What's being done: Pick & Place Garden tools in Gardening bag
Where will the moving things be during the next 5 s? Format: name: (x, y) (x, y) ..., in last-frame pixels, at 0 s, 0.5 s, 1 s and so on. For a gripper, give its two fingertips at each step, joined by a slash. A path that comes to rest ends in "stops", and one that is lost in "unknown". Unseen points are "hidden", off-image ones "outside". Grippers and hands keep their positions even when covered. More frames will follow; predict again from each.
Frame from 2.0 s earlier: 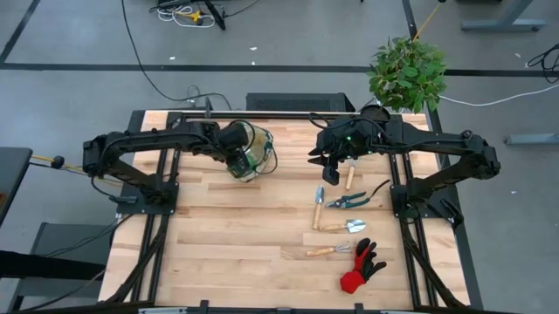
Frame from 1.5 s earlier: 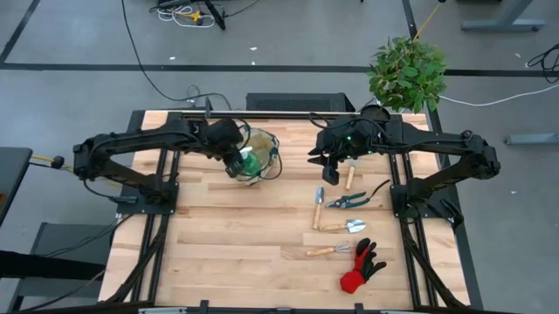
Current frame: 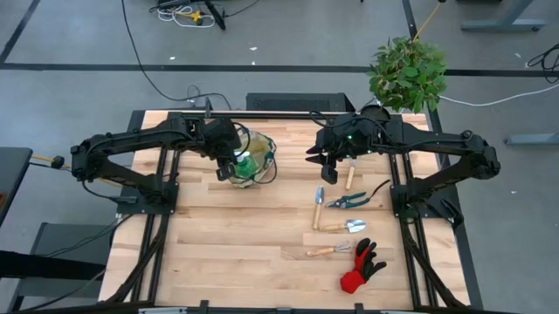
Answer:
robot's right gripper: (306, 160)/(307, 154) (306, 160)/(307, 154) (306, 160)/(307, 154) (306, 160)/(307, 154) (306, 160)/(307, 154) (307, 160)/(308, 153) (314, 158)/(314, 157) (318, 164)/(319, 163) (333, 167)/(333, 167) (348, 167)/(348, 167) (355, 166)/(355, 166)

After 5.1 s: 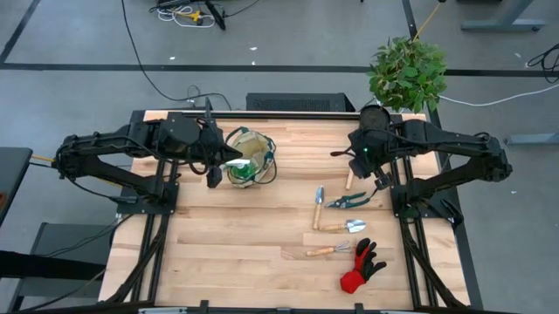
robot's right gripper: (356, 165)/(356, 165) (358, 170)/(355, 165) (360, 180)/(351, 170) (359, 178)/(350, 168) stops

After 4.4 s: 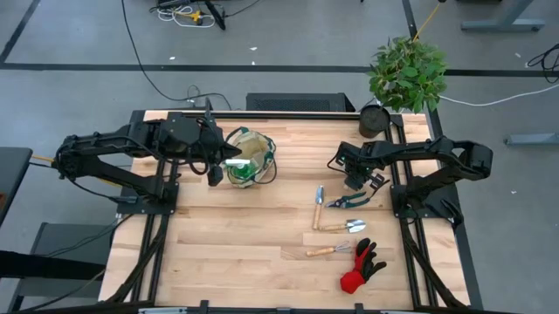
wooden-handled hand rake: (351, 173) (349, 170) (347, 168) (340, 161) (329, 154) (316, 152) (309, 154) (309, 151) (322, 146) (324, 144) (319, 144)
robot's right gripper: (355, 177)/(351, 174) (355, 177)/(351, 175) (354, 176)/(351, 174) (338, 163)/(335, 161) (328, 155)/(326, 153) (313, 153)/(311, 150) (306, 158)/(305, 154) (305, 153)/(305, 148) (318, 146)/(318, 142) (329, 143)/(330, 138) (325, 141)/(325, 136)

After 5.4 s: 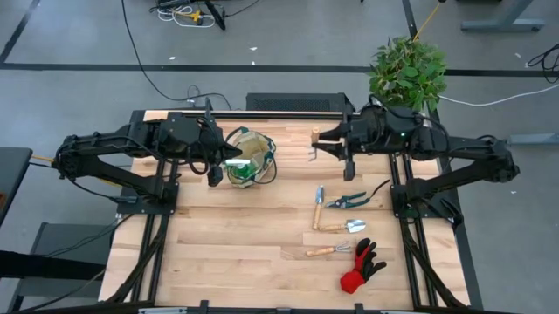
wooden-handled hand rake: (314, 143) (298, 148) (293, 148) stops
robot's left gripper: (241, 152)/(241, 153) (244, 149)/(244, 150) (251, 142)/(251, 143) (253, 138)/(253, 139) (264, 139)/(264, 142) (275, 133)/(275, 148) (285, 135)/(286, 153) (291, 132)/(292, 151) (297, 131)/(298, 149) (299, 136)/(299, 150) (299, 139)/(299, 148)
robot's right gripper: (312, 144)/(312, 139) (293, 151)/(293, 146) stops

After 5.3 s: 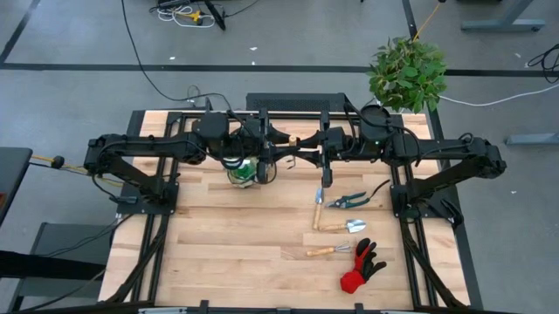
wooden-handled hand rake: (293, 151) (293, 152) (293, 154) (286, 147) (279, 140) (272, 133) (269, 140) (267, 146) (263, 141) (260, 136) (256, 131)
robot's left gripper: (299, 140)/(299, 147) (299, 141)/(299, 147) (299, 141)/(299, 148) (296, 139)/(296, 145) (280, 123)/(281, 128) (279, 123)/(280, 128) (277, 124)/(278, 130) (274, 135)/(275, 141) (271, 129)/(272, 134) (268, 119)/(269, 124) (261, 120)/(263, 125)

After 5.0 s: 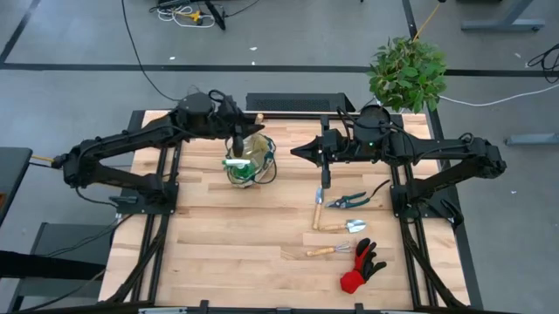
wooden-handled hand rake: (256, 131) (252, 135) (248, 139) (247, 142) (247, 144) (254, 146) stops
robot's left gripper: (261, 120)/(263, 125) (257, 123)/(258, 127) (253, 126)/(255, 130) (252, 128)/(254, 132) (251, 130)/(253, 134) (250, 131)/(253, 138) (249, 130)/(254, 138) (252, 126)/(256, 135) (264, 125)/(268, 134) (267, 129)/(271, 138) (267, 132)/(269, 137)

